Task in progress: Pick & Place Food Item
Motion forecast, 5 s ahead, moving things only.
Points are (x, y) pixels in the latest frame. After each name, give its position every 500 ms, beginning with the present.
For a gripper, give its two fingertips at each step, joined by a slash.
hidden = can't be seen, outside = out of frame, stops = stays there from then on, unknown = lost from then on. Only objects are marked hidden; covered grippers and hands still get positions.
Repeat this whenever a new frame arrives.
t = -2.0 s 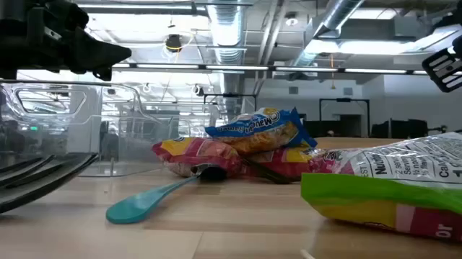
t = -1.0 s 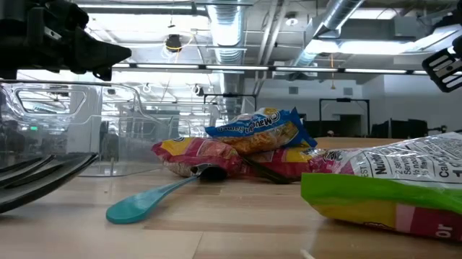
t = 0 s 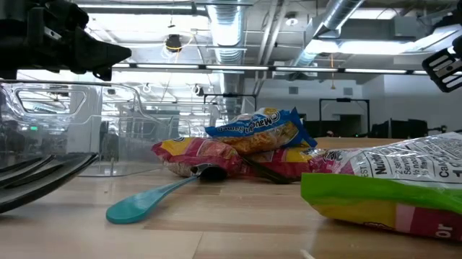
robot's left gripper: (130, 54)/(130, 53) (130, 53)/(130, 53) (130, 12)/(130, 12) (124, 22)/(124, 22) (126, 28)/(126, 28) (125, 24)/(125, 23) outside outside outside outside (278, 30)/(283, 11)
robot's right gripper: outside outside outside outside/(417, 12) outside/(373, 12) outside outside outside outside stops

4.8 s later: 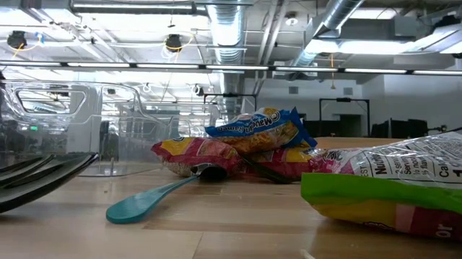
blue ramen packet: (260, 132) (260, 132) (260, 132) (259, 133) (260, 134) (263, 127) (258, 104) (237, 68) (213, 59) (183, 91) (154, 123)
robot's left gripper: outside (289, 75)/(288, 56) (261, 118)/(256, 109) (263, 120)/(259, 114) (261, 125)/(259, 121) (260, 121)/(260, 121) (269, 78)/(269, 78) (252, 31)/(252, 31) (202, 48)/(202, 48) (174, 80)/(174, 80) (158, 108)/(158, 108)

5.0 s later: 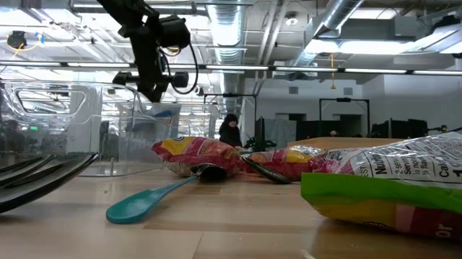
blue ramen packet: (154, 123) (151, 130) (149, 134) (147, 146) stops
robot's left gripper: (158, 108)/(158, 108) (155, 114)/(155, 114) (155, 115)/(155, 115) (152, 114)/(160, 114) (189, 74)/(198, 68) outside outside outside outside outside outside

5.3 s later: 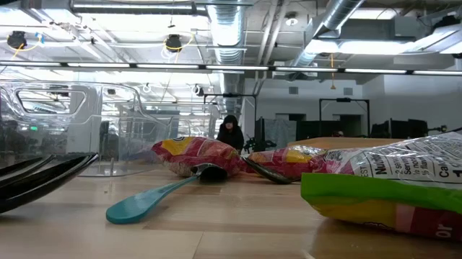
spice jar with tan lid: hidden hidden hidden hidden hidden hidden hidden (88, 25) (98, 59) (108, 93) (108, 118)
robot's left gripper: outside outside outside outside outside outside outside (116, 3)/outside (134, 51)/(119, 42) (126, 85)/(115, 80) (121, 100)/(111, 98)

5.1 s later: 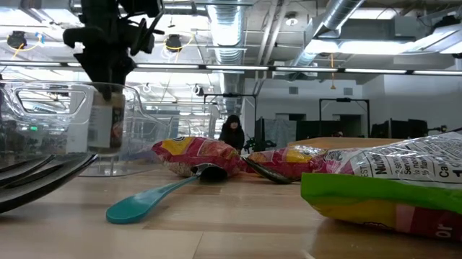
spice jar with tan lid: (107, 122) (111, 127) (105, 134) stops
robot's left gripper: (119, 103)/(108, 101) (123, 107)/(117, 103) (116, 117)/(111, 113) (118, 117)/(113, 115) (118, 109)/(113, 107) (132, 69)/(128, 55) (155, 21)/outside (155, 22)/outside (153, 12)/outside outside outside

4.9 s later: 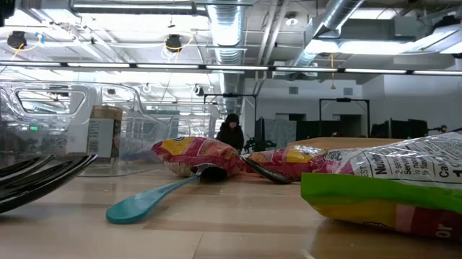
brown food package: hidden hidden hidden hidden hidden hidden hidden hidden hidden (13, 7) (77, 15)

